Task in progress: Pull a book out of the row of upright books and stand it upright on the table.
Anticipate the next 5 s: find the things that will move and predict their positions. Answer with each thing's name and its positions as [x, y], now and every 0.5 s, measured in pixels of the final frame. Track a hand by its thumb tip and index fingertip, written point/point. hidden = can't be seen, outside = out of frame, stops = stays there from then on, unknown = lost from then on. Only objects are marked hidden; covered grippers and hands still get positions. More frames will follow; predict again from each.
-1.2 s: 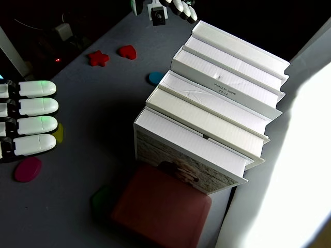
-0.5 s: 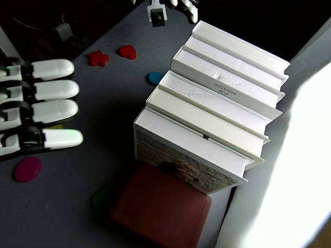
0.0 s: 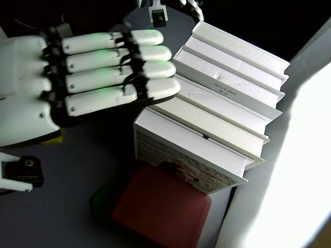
white book with dark cover: [199, 120] [199, 120] [185, 111] [149, 90] [136, 84] [136, 84] [136, 84] [128, 84] [103, 76] [78, 68] [66, 75]
white book with photo cover: [183, 159] [183, 159] [180, 160] [182, 160] [182, 160] [182, 160] [182, 160] [179, 163] [174, 169] stops
cream book: [192, 139] [192, 139] [191, 141] [191, 141] [191, 141] [191, 141] [191, 141] [189, 144] [183, 150] stops
left robot hand: [78, 106]/[179, 86] [114, 101]/[205, 95] [85, 83]/[170, 63] [52, 68]/[124, 49] [41, 57]/[112, 40] [58, 64]/[122, 32] [81, 82]/[133, 29] [87, 89]/[129, 34] [65, 77]/[103, 28] [35, 57]/[72, 19] [22, 54]/[53, 29]
right robot hand: [140, 7]/[184, 5] [140, 11]/[183, 10] [139, 10]/[183, 9] [140, 10]/[184, 8] [139, 9]/[184, 7] [140, 12]/[185, 10] [143, 14]/[186, 12] [143, 14]/[186, 14] [141, 16]/[184, 18] stops

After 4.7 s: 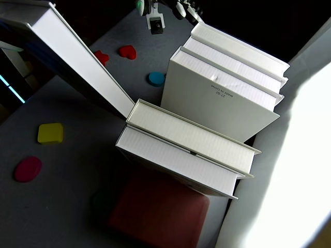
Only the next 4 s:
white book with dark cover: [68, 66] [66, 80] [68, 91] [73, 97] [92, 100] [87, 104] stops
left robot hand: [24, 50]/[59, 16] [24, 58]/[52, 38] [33, 70]/[61, 63] [42, 77]/[72, 74] [59, 78]/[117, 69] [54, 80]/[143, 55] [44, 72]/[134, 42] [20, 116]/[111, 78] [5, 142]/[97, 100]
right robot hand: [141, 16]/[184, 18] [142, 17]/[184, 18] [142, 18]/[186, 19] [142, 18]/[185, 21] [143, 20]/[186, 24] [142, 18]/[185, 22] [141, 17]/[185, 21] [142, 12]/[187, 13] [142, 8]/[189, 8]

